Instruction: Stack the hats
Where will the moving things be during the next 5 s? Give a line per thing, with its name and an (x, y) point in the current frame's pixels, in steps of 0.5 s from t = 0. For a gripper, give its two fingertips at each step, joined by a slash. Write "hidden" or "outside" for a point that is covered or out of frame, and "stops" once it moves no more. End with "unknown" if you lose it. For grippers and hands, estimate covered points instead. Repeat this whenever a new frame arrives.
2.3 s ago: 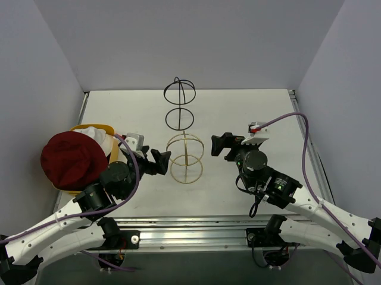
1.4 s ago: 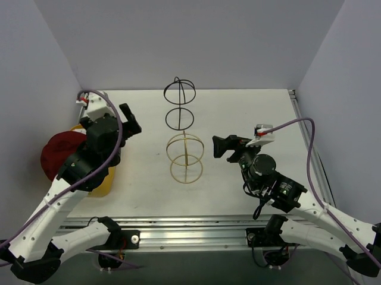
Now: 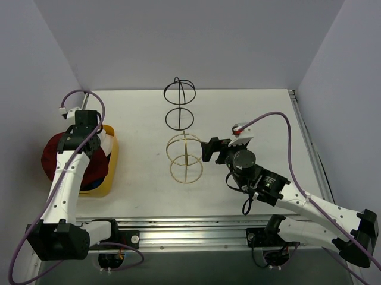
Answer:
dark red bucket hat: (74, 160) (79, 146) (90, 123) (99, 107) (66, 102) (88, 93) (133, 85) (163, 78) (175, 84) (185, 99) (183, 100)
white bucket hat: (91, 142) (91, 141) (90, 138) (88, 134) stops
robot's left gripper: (83, 151)/(83, 151) (76, 136)/(76, 136) (82, 105)/(82, 105) (96, 81)/(96, 81) (55, 90)/(55, 90) (59, 80)/(59, 80) (131, 70)/(131, 70) (156, 57)/(156, 57) (176, 67)/(176, 67) (186, 79)/(191, 81) (178, 72)/(192, 78)

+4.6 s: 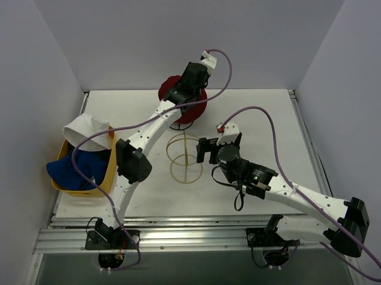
robot's left gripper: (185, 78)/(193, 83) (170, 71)/(185, 75) (150, 130)/(169, 130) (137, 139)/(156, 137) (133, 140)/(153, 137) (134, 140)/(153, 138) (134, 140)/(153, 138) (133, 140)/(153, 138) (132, 130)/(154, 125) (85, 128)/(102, 116) (90, 143)/(103, 132)
robot's right gripper: (197, 146)/(221, 142) (202, 139)/(224, 136) (213, 106)/(223, 109) (203, 98)/(209, 102) (201, 99)/(206, 102) (203, 100)/(204, 100) (203, 104)/(204, 105) (202, 107)/(204, 108) (211, 98)/(215, 101) (221, 105)/(228, 107) (217, 130)/(224, 130)

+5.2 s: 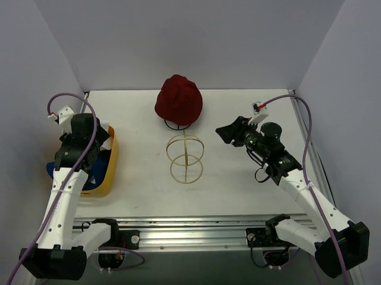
white bucket hat: (88, 133) (88, 132) (94, 126) (109, 120) (128, 123) (135, 121) (138, 118) (151, 106) (139, 124) (133, 135) (136, 122)
robot's left gripper: (86, 145)/(100, 134) (93, 140)/(102, 133) (104, 123)/(104, 123) (119, 99)/(119, 99) (136, 108)/(136, 108) (132, 102)/(132, 102) (129, 106)/(129, 106) (121, 112)/(134, 109) (112, 113)/(129, 112) (126, 124)/(126, 124) (126, 103)/(126, 103)
robot's right gripper: (217, 129)/(224, 129) (218, 130)/(225, 130) (221, 130)/(228, 130) (217, 111)/(226, 107) (179, 116)/(188, 107) (145, 130)/(159, 115) (159, 106)/(160, 105) (161, 79)/(162, 78) (142, 101)/(143, 99) (141, 119)/(145, 113) (155, 120)/(172, 110)

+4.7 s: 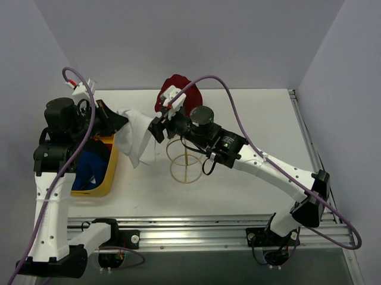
white bucket hat: (134, 135) (139, 111) (143, 103) (151, 97) (162, 94) (173, 91) (176, 92) (179, 93) stops
robot's left gripper: (127, 119)/(127, 119) (128, 98)/(128, 98) (132, 91)/(132, 91) (141, 81)/(141, 81) (160, 67)/(160, 67) (175, 77)/(175, 77) (167, 77)/(177, 76) (156, 76)/(167, 75) (156, 86)/(166, 85) (151, 85)/(160, 83) (156, 88)/(163, 86)
robot's right gripper: (145, 124)/(159, 110) (154, 116)/(174, 108) (156, 104)/(171, 101) (165, 83)/(166, 82) (181, 73)/(182, 73) (191, 83)/(192, 83) (198, 86)/(199, 86) (200, 89)/(201, 89) (200, 92)/(201, 93) stops

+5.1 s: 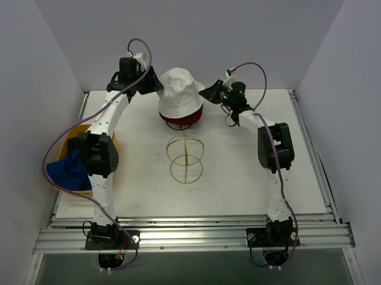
robot's left gripper: (155, 89)/(163, 87) (160, 87)/(160, 87) (162, 87)/(162, 87) (160, 83)/(162, 83) (148, 90)/(154, 87) (151, 97)/(158, 92) (153, 101)/(160, 95) (160, 97)/(160, 97) (159, 99)/(159, 99) (159, 100)/(159, 100) (157, 102)/(159, 100)
robot's right gripper: (200, 92)/(201, 93) (199, 92)/(202, 93) (201, 92)/(201, 93) (201, 98)/(202, 98) (201, 99)/(202, 100) (201, 99)/(202, 100) (201, 99)/(202, 100) (201, 100)/(202, 100) (201, 100)/(202, 101) (200, 100)/(201, 101) (202, 102)/(205, 103)

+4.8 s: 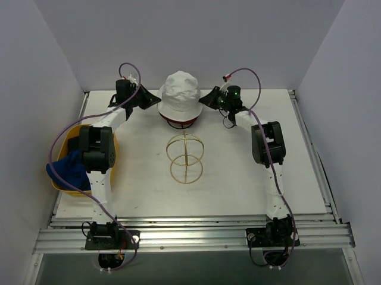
robot's left gripper: (159, 100)/(159, 100) (153, 101)/(157, 97) (163, 110)/(169, 108) (156, 113)/(162, 110) (167, 112)/(173, 110) (161, 117)/(167, 114) (138, 108)/(149, 103) (80, 130)/(95, 118) (69, 163)/(84, 149) (79, 166)/(88, 157) (86, 157)/(86, 157)
robot's right gripper: (200, 100)/(201, 101) (208, 99)/(211, 100) (196, 108)/(199, 109) (198, 110)/(200, 111) (182, 109)/(184, 109) (184, 116)/(186, 117) (194, 113)/(197, 114) (233, 118)/(237, 119) (229, 123)/(233, 123) stops

